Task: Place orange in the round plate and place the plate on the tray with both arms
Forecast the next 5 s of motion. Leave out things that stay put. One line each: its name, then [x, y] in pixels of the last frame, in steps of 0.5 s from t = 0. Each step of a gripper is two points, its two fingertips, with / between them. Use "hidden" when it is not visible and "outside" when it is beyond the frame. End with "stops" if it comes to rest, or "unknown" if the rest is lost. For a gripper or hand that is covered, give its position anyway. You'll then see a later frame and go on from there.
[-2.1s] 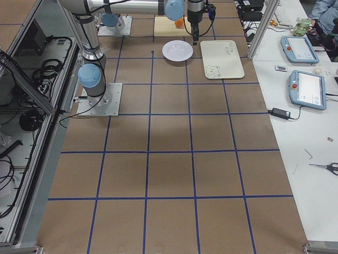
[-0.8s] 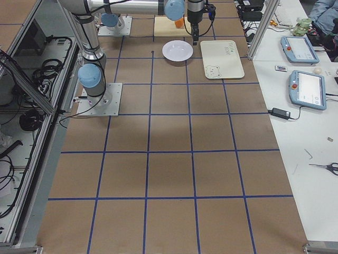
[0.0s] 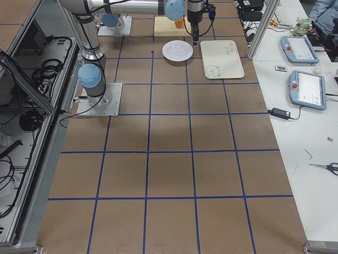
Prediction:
orange: [179, 23] [179, 23] [179, 23] [179, 23] [179, 23] [179, 23] [180, 23] [184, 23] [187, 24] [185, 30] [181, 39]
left gripper: outside outside outside outside outside [179, 20]/[179, 15] [180, 23]/[180, 19] [184, 25]/[183, 20] [188, 26]/[187, 21] [186, 33]/[185, 28] [182, 41]/[180, 36]

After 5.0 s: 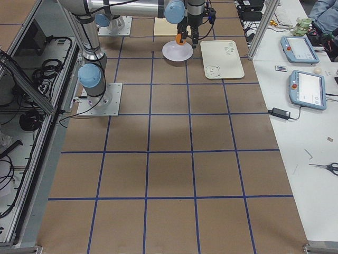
white round plate: [177, 51] [177, 51] [177, 51] [177, 51] [177, 51] [177, 51] [177, 51] [177, 51] [187, 50] [202, 52] [218, 53]
right gripper: [194, 48]/[195, 44] [194, 53]/[194, 49] [193, 58]/[193, 54] [191, 63]/[191, 59] [184, 65]/[185, 61] [179, 66]/[180, 62] [178, 64]/[179, 61] [178, 62]/[178, 60] [187, 62]/[187, 60] [202, 64]/[202, 62] [217, 67]/[217, 64]
left gripper: [182, 42]/[180, 36] [189, 29]/[187, 25] [195, 17]/[195, 13] [200, 7]/[200, 4] outside outside outside outside outside outside outside

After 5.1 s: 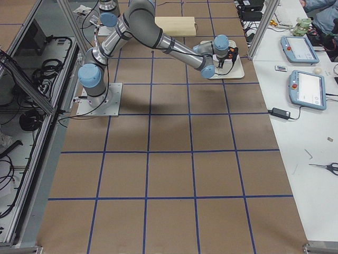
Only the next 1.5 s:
right gripper: [220, 67]/[221, 65] [219, 68]/[220, 65] [213, 62]/[214, 58] [203, 47]/[204, 43]

